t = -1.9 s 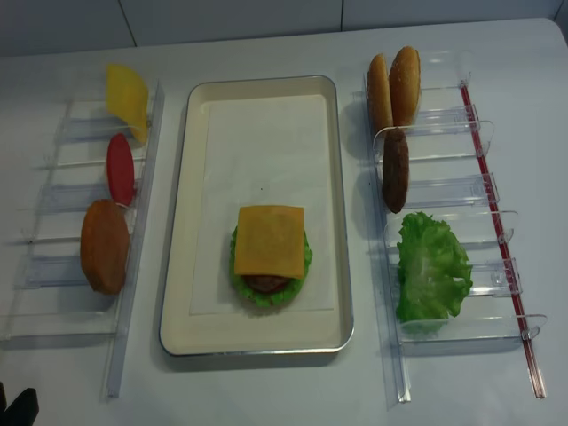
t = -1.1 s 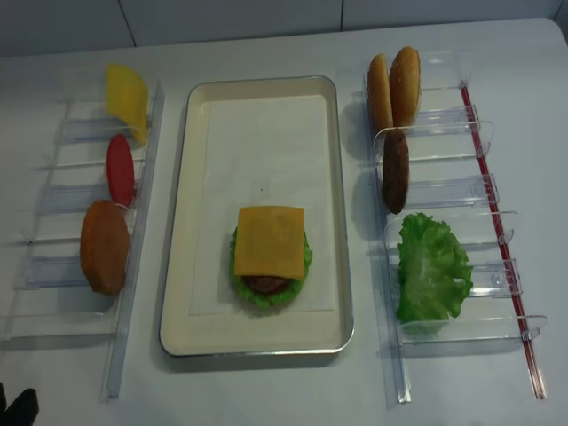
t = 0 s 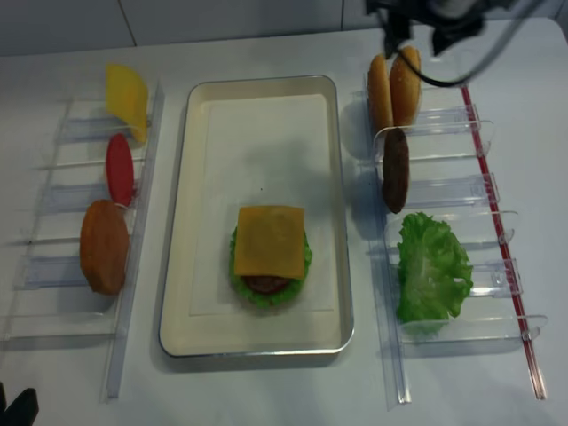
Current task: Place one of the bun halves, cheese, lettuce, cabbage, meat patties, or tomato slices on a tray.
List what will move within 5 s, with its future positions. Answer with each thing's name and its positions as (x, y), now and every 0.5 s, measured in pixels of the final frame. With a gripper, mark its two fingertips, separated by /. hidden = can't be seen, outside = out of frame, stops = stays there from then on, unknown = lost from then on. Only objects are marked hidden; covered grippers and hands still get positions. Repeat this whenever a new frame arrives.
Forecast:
sesame top bun: (380, 94) (380, 94) (380, 94) (378, 72) (375, 35) (341, 80) (302, 144) (277, 186) (274, 205) (267, 230) (267, 223)
robot's right gripper: (403, 55)/(453, 52) (365, 69)/(409, 65) (359, 81)/(401, 77) (372, 85)/(392, 83) (363, 27)/(385, 25) outside (278, 117)/(296, 119) (252, 163)/(264, 170) (254, 181)/(267, 188) (241, 209)/(254, 217) (242, 201)/(255, 208)

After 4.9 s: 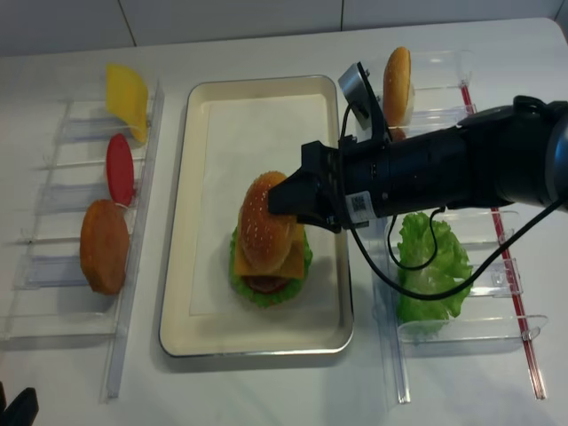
sesame top bun: (267, 222) (267, 226) (268, 227) (273, 228) (280, 231) (282, 234) (280, 235) (276, 234) stops
robot's right gripper: (241, 202)/(254, 209) (241, 207)/(254, 214) (245, 207)/(258, 215) (248, 210)/(263, 219) (255, 215)/(282, 226) (256, 213)/(286, 226) (254, 213)/(284, 229) (247, 219)/(278, 236) (244, 207)/(276, 223) (238, 214)/(271, 229) (241, 218)/(275, 232)

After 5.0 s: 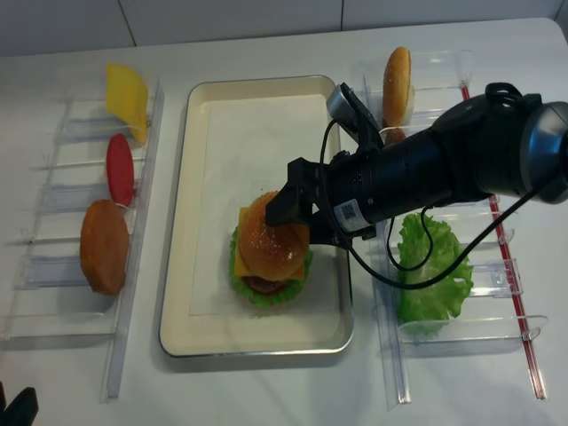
robot's right gripper: (241, 219)/(275, 233) (237, 210)/(271, 223) (243, 222)/(278, 233) (243, 215)/(280, 225) (251, 208)/(290, 213) (275, 173)/(319, 171) (338, 92)/(389, 83) (482, 94)/(538, 79) outside outside outside

